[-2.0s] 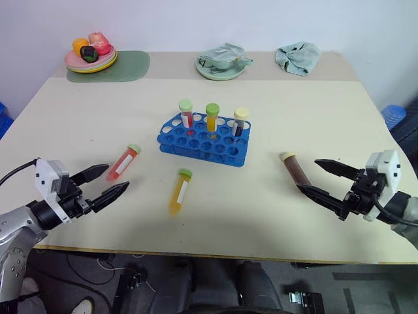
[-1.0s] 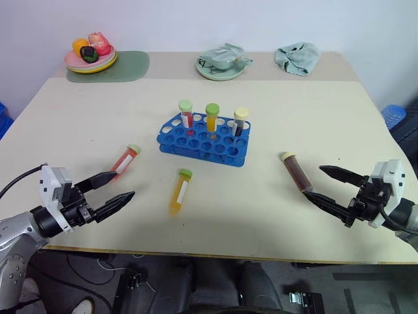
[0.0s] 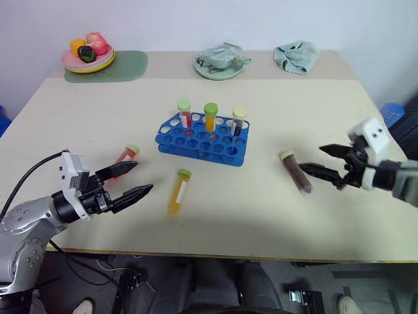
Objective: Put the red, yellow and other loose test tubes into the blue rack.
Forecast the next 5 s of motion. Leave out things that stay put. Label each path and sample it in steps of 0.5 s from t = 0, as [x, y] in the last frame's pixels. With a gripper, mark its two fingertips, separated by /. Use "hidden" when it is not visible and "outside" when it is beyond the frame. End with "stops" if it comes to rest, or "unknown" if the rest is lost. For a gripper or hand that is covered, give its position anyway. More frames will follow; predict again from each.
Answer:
brown test tube with cream cap: [296, 173] [299, 173] [299, 171] [304, 168] [303, 167] [294, 167] [289, 166] [282, 157] [251, 120] [238, 112] [234, 123]
left gripper: [138, 163]/[153, 185] [164, 162]/[178, 186] [194, 170]/[205, 199] [205, 167]/[216, 196] [204, 165]/[215, 193] [204, 166]/[216, 193] [205, 165]/[217, 192] [202, 163]/[215, 189] [188, 156]/[204, 177] [162, 139]/[181, 153] [149, 126]/[170, 139]
right gripper: [319, 148]/[298, 165] [288, 158]/[284, 157] [297, 162]/[292, 163] [297, 158]/[293, 159] [292, 157]/[288, 158] [284, 160]/[280, 162] [282, 160]/[278, 161] [275, 151]/[270, 153] [251, 107]/[240, 114] [246, 100]/[230, 104] [242, 114]/[226, 117]

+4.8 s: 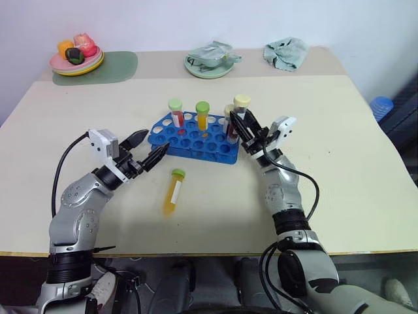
brown test tube with cream cap: [237, 119] [229, 130] [230, 129] [231, 128] [231, 135] [231, 138] [233, 139] [236, 139] stops
blue test tube rack: [196, 137] [196, 137] [197, 137] [197, 137] [197, 137] [198, 137] [200, 137] [203, 137] stops
left gripper: [149, 130]/[170, 143] [149, 120]/[170, 133] [154, 137]/[170, 156] [159, 154]/[170, 180] [160, 159]/[171, 184] [164, 164]/[176, 188] [160, 167]/[178, 184] [163, 170]/[176, 177] [175, 173]/[182, 178] [182, 172]/[187, 178] [180, 174]/[184, 178]
right gripper: [246, 109]/[230, 111] [236, 122]/[221, 125] [238, 121]/[222, 125] [238, 121]/[223, 124] [240, 119]/[221, 128] [255, 132]/[236, 147] [281, 164]/[273, 189] [285, 182]/[287, 212] [276, 188]/[280, 220] [270, 190]/[273, 223] [267, 189]/[269, 222]

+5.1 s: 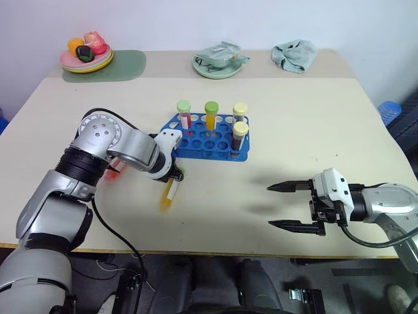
yellow test tube with green cap: [172, 188] [186, 166] [201, 144] [213, 126] [216, 127] [217, 127] [216, 131] [214, 135] [212, 139] stops
left gripper: [180, 174]/[183, 178] [190, 152]/[197, 156] [201, 129]/[211, 134] [209, 112]/[222, 116] [213, 112]/[226, 118] [214, 113]/[227, 119] [212, 117]/[227, 125] [209, 121]/[226, 132] [196, 123]/[217, 140] [145, 147]/[154, 153] [124, 158]/[129, 161]
right gripper: [266, 188]/[268, 222] [270, 178]/[268, 209] [274, 167]/[268, 196] [283, 161]/[272, 187] [295, 164]/[282, 190] [297, 163]/[283, 188] [296, 163]/[282, 188] [295, 162]/[281, 187] [290, 161]/[277, 186] [271, 155]/[261, 182] [262, 152]/[253, 179]

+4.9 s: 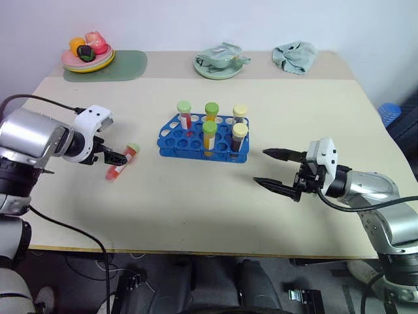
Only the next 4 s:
red test tube with pale green cap: [122, 162] [118, 164] [118, 166] [138, 127] [169, 124] [181, 127] [187, 129] [185, 133] [184, 136]
left gripper: [121, 159]/[127, 161] [133, 154]/[139, 162] [129, 157]/[134, 161] [146, 114]/[150, 119] [169, 110]/[180, 116] [179, 114]/[192, 121] [185, 117]/[199, 123] [164, 133]/[184, 146] [140, 150]/[165, 169]
right gripper: [262, 151]/[253, 178] [263, 155]/[252, 181] [265, 155]/[254, 181] [266, 155]/[255, 181] [280, 154]/[267, 178] [288, 154]/[273, 177] [292, 154]/[276, 177] [289, 155]/[273, 176] [289, 162]/[274, 181]

